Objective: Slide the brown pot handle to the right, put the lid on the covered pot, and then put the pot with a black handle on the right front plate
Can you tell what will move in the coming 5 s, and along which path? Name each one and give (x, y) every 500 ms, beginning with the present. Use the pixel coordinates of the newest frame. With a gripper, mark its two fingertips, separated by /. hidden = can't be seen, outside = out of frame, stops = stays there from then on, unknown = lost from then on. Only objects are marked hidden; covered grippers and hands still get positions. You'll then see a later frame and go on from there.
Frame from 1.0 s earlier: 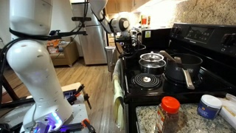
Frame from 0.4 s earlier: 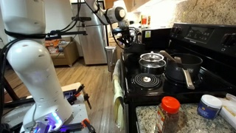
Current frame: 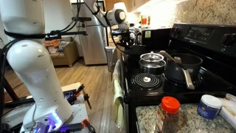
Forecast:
black saucepan with black handle: (133, 50) (132, 51) (130, 50) (128, 49) (127, 49) (127, 48) (127, 49) (127, 51) (130, 53) (137, 55) (143, 57)
glass pot lid: (152, 57) (152, 57) (152, 57) (152, 57) (152, 57) (153, 58) (156, 59) (158, 61) stops
gripper: (130, 50)/(127, 50) (128, 59)/(125, 59) (125, 61)/(122, 60) (124, 59)/(121, 58) (120, 43)/(117, 43) (125, 44)/(122, 44) (122, 46)/(120, 46) (120, 45)/(117, 44) (120, 49)/(118, 47) (125, 50)/(123, 48) (130, 53)/(128, 51)

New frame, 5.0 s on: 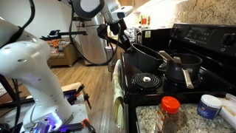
black saucepan with black handle: (143, 57) (144, 64) (145, 66) (146, 69) (145, 71) (143, 73) (143, 74) (141, 73) (140, 73) (141, 73) (142, 74)
gripper: (130, 53)/(128, 51) (132, 61)/(130, 59) (132, 62)/(130, 60) (132, 69)/(130, 66) (129, 78)/(127, 75) (128, 79)/(125, 77) (128, 78)/(125, 76) (127, 80)/(123, 77) (128, 80)/(124, 78) (131, 78)/(127, 76) (140, 72)/(129, 69)

